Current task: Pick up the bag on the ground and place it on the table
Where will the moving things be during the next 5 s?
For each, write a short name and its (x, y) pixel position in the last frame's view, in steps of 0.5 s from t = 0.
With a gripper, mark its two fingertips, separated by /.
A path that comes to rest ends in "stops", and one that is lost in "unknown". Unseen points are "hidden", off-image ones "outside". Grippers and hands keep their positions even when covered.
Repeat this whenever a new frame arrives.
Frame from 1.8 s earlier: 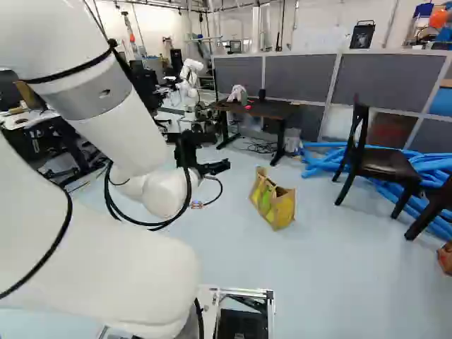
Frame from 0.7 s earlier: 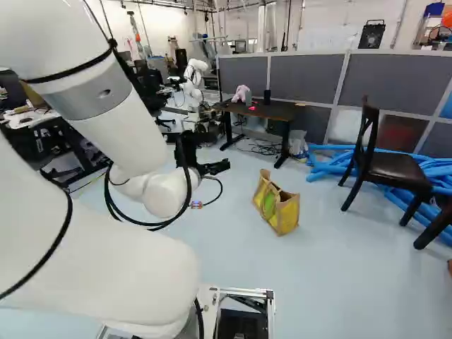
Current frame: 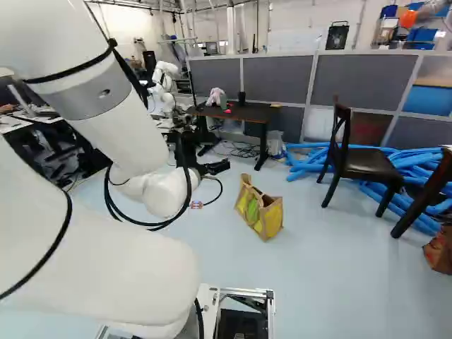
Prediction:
tan and yellow tote bag: (259, 209) (245, 215) (233, 222) (224, 231) (220, 238) (218, 242) stops
robot's right gripper: (195, 160)/(227, 161) (195, 160)/(227, 161) (195, 160)/(227, 161) (195, 160)/(227, 161) (195, 160)/(227, 161) (195, 160)/(227, 161) (196, 159)/(227, 159) (198, 161)/(227, 161) (198, 168)/(225, 166) (197, 175)/(224, 173) (198, 182)/(223, 179)

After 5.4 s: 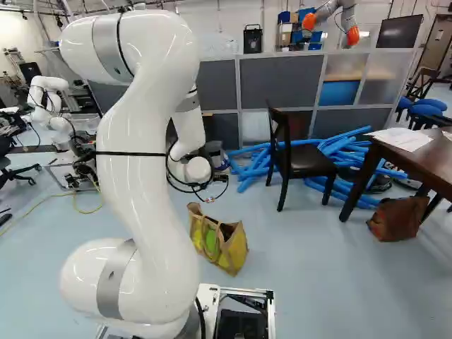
robot's right gripper: (199, 185)/(224, 182) (202, 189)/(225, 186) (203, 194)/(225, 190) (204, 200)/(225, 196) (203, 204)/(224, 200) (203, 210)/(223, 204) (205, 216)/(223, 206) (207, 222)/(221, 208) (208, 228)/(221, 213) (209, 233)/(222, 217) (212, 231)/(220, 222)

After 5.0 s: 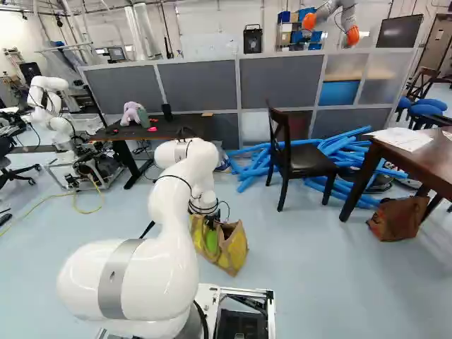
tan and yellow tote bag: (218, 242) (219, 242) (220, 242) (221, 239) (220, 236) (216, 237) (215, 239) (213, 240) (210, 241) (208, 240) (206, 237)
robot's right gripper: (212, 231)/(220, 222) (216, 227)/(216, 226) (215, 224)/(216, 223) (215, 223)/(215, 222) (212, 220)/(213, 219) (209, 219)/(210, 218) (207, 220)/(208, 219) (205, 219)/(206, 218) (202, 219)/(203, 219) (200, 218)/(201, 217) (199, 212)/(200, 211)

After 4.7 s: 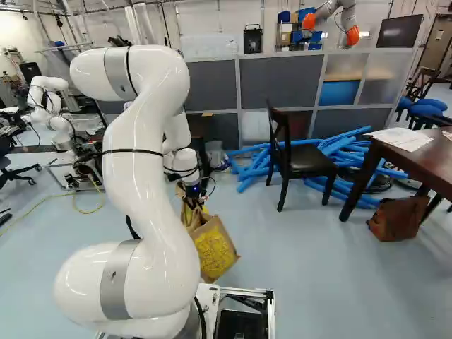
tan and yellow tote bag: (207, 239) (206, 235) (204, 233) (203, 231) (201, 227) (199, 222) (197, 215) (196, 209) (198, 205) (200, 200) (201, 195)
robot's right gripper: (200, 215)/(201, 214) (198, 210)/(200, 209) (197, 207)/(198, 206) (194, 204)/(196, 203) (192, 201)/(193, 200) (189, 196)/(191, 196) (188, 190)/(189, 190) (188, 183)/(190, 182) (188, 178)/(190, 177) (189, 173)/(191, 172) (190, 167)/(192, 166)

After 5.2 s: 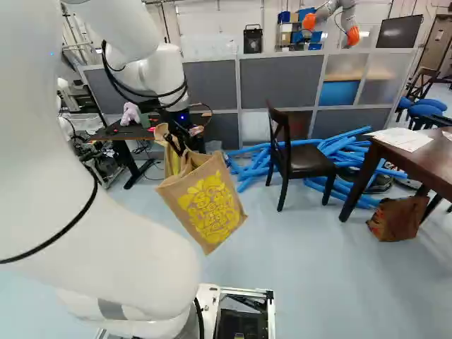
tan and yellow tote bag: (201, 194) (201, 190) (201, 183) (201, 174) (201, 171) stops
robot's right gripper: (190, 165)/(192, 165) (192, 160)/(193, 159) (193, 152)/(194, 152) (192, 144)/(194, 144) stops

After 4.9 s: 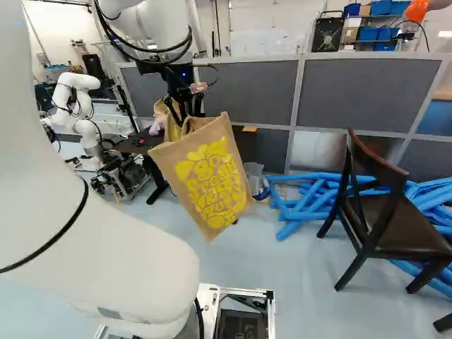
tan and yellow tote bag: (202, 170) (202, 170) (200, 170) (200, 170) (200, 171) (201, 171) (201, 167) (202, 163) (205, 157) (201, 155) (185, 158)
robot's right gripper: (193, 141)/(194, 141) (193, 141)/(194, 141) (193, 141)/(194, 141) (193, 141)/(194, 141) (193, 141)/(194, 141) (193, 141)/(194, 141) (193, 140)/(195, 139) (194, 136)/(196, 136) (195, 132)/(197, 132) stops

